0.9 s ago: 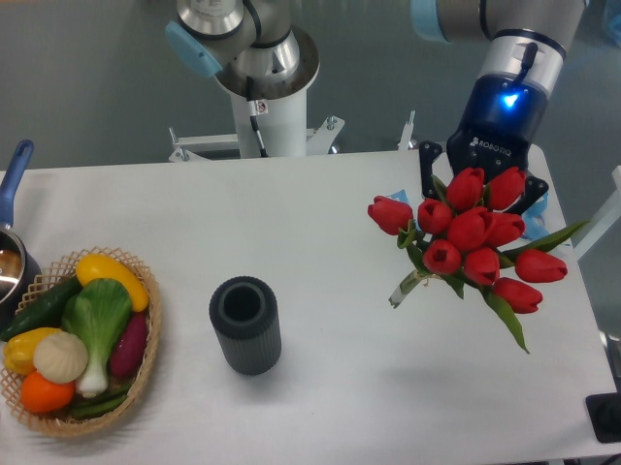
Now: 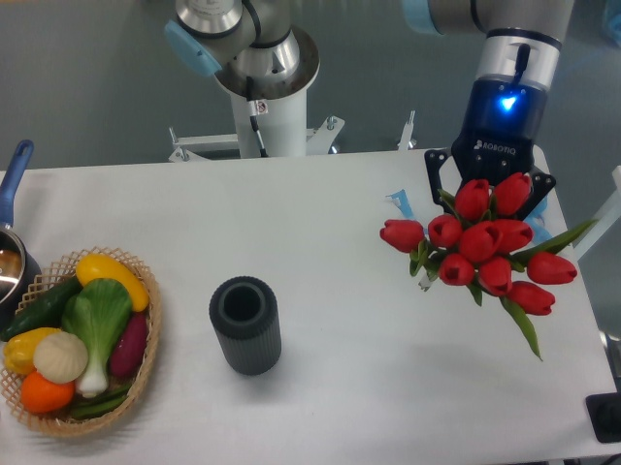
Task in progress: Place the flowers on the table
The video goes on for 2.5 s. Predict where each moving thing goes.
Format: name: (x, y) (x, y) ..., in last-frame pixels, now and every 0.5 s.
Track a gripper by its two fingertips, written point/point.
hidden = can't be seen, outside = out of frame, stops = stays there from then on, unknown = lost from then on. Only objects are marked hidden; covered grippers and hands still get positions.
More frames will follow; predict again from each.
red tulip bouquet: (482, 250) (453, 283) (425, 316) (396, 349) (396, 359) (396, 360)
black two-finger gripper: (470, 242)/(491, 245) (446, 271)/(466, 275) (423, 299)/(442, 305) (400, 327)/(417, 335) (395, 339)/(415, 348) (408, 317)/(461, 341)

